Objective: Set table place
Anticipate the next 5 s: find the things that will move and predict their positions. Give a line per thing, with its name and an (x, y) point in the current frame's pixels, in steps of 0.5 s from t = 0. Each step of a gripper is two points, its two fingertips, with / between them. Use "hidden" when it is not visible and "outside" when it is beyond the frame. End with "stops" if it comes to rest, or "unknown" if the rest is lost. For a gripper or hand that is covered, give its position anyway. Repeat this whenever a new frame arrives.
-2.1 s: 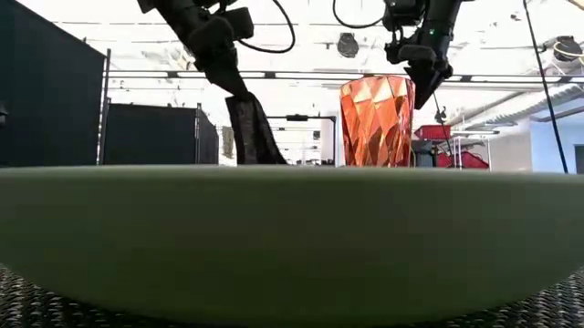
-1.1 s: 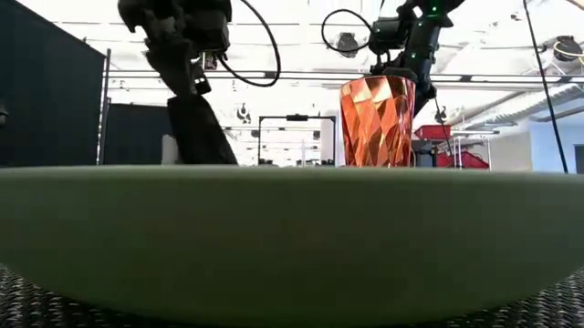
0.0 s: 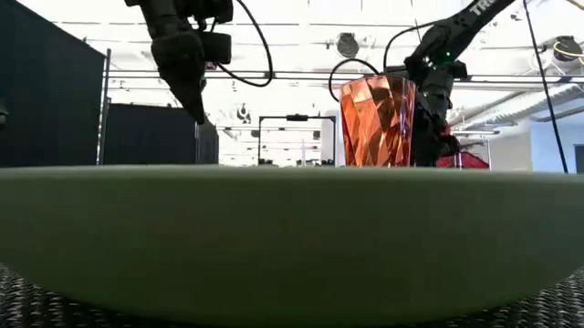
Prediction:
left gripper: (200, 125)/(203, 122) (209, 123)/(213, 119) (209, 123)/(213, 119) (209, 123)/(213, 119) (209, 123)/(213, 119) (210, 123)/(214, 119) (207, 128)/(211, 125) (196, 156)/(203, 153) (193, 182)/(212, 178) (189, 197)/(207, 192) (190, 205)/(201, 201)
right gripper: (426, 184)/(411, 181) (428, 192)/(405, 189) (425, 197)/(403, 194) (418, 202)/(404, 199) (413, 200)/(407, 198) (414, 186)/(408, 184) (415, 189)/(410, 187) stops

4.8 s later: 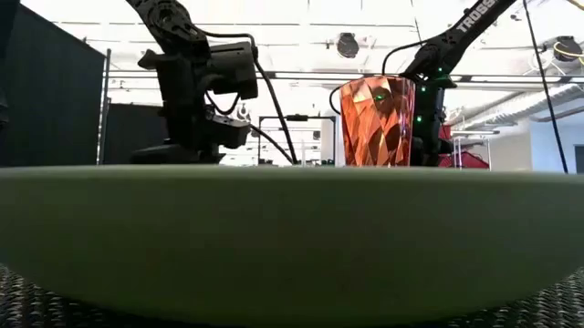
left gripper: (187, 206)/(204, 200) (191, 202)/(197, 199) (191, 191)/(196, 189) (194, 182)/(199, 180) (196, 181)/(201, 179) (198, 180)/(203, 179) (195, 180)/(200, 179) (193, 180)/(197, 179) (194, 161)/(198, 159) (172, 149)/(176, 146) (190, 147)/(194, 143)
right gripper: (419, 189)/(413, 187) (419, 189)/(413, 187) (419, 189)/(413, 187) (417, 187)/(411, 185) (406, 184)/(401, 182) (397, 199)/(391, 197) (398, 200)/(393, 198) stops

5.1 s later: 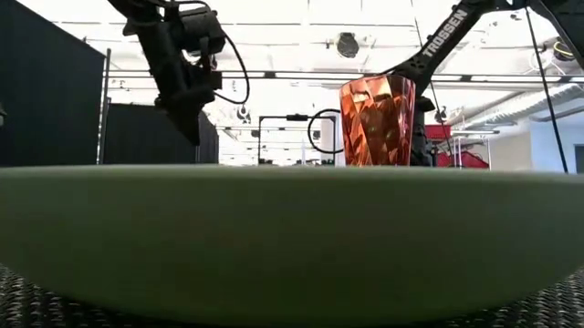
left gripper: (196, 147)/(200, 143) (200, 145)/(203, 142) (203, 144)/(207, 141) (208, 149)/(211, 146) (224, 172)/(228, 169) (237, 190)/(242, 187) stops
right gripper: (401, 202)/(395, 200) (411, 200)/(396, 198) (415, 193)/(393, 190) (398, 172)/(380, 169) (395, 181)/(379, 179) (390, 190)/(377, 187) (393, 192)/(386, 190) (400, 194)/(395, 192) (402, 198)/(397, 197) (405, 198)/(399, 196) (409, 195)/(403, 193)

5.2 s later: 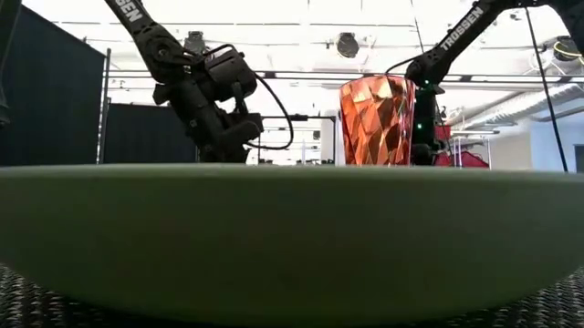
left gripper: (239, 188)/(244, 185) (239, 188)/(244, 185) (249, 185)/(235, 189) (247, 189)/(237, 191) (244, 190)/(237, 191) (254, 182)/(248, 184) (263, 191)/(254, 192) (262, 192)/(255, 193) (232, 199)/(226, 198) (233, 193)/(225, 194) (243, 185)/(232, 188)
right gripper: (411, 193)/(405, 191) (402, 185)/(397, 183) (385, 181)/(380, 179) (375, 188)/(370, 186) (369, 190)/(364, 188) (368, 190)/(363, 188) (369, 190)/(363, 188) (369, 190)/(363, 188) (375, 191)/(368, 189) (383, 190)/(373, 188) (392, 188)/(379, 186)

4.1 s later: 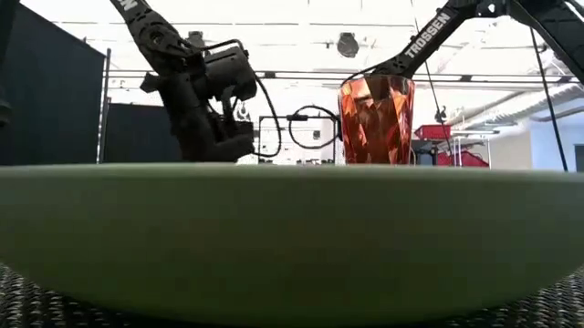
left gripper: (224, 200)/(219, 200) (235, 192)/(226, 193) (245, 183)/(233, 187) (255, 178)/(241, 183) (261, 190)/(249, 193) (256, 197)/(247, 199) (263, 191)/(250, 194) (263, 191)/(250, 195) (259, 194)/(247, 196) (255, 193)/(243, 196) (250, 195)/(239, 197)
right gripper: (376, 191)/(369, 190) (385, 189)/(374, 188) (394, 187)/(380, 186) (401, 187)/(384, 185) (400, 191)/(384, 189) (397, 191)/(385, 190) (411, 194)/(402, 192) (414, 194)/(407, 192) (412, 193)/(405, 191) stops

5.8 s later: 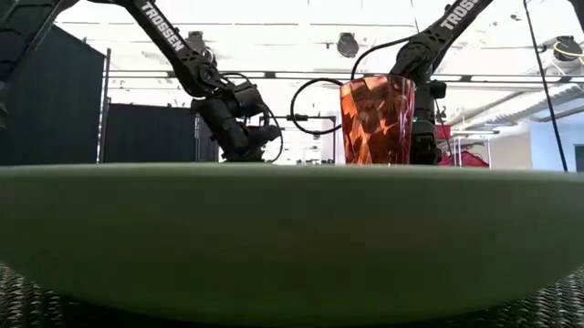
left gripper: (261, 183)/(251, 187) (265, 181)/(255, 185) (268, 175)/(259, 178) (272, 160)/(264, 159) (269, 172)/(262, 171) (267, 184)/(260, 183) (264, 194)/(259, 192) stops
right gripper: (408, 192)/(401, 190) (408, 192)/(401, 190) (408, 192)/(402, 190) (409, 192)/(402, 190) (407, 193)/(400, 191) (406, 194)/(399, 192) (407, 195)/(399, 193) (421, 194)/(409, 192) (434, 192)/(419, 190) (449, 192)/(430, 190) (467, 197)/(446, 194)

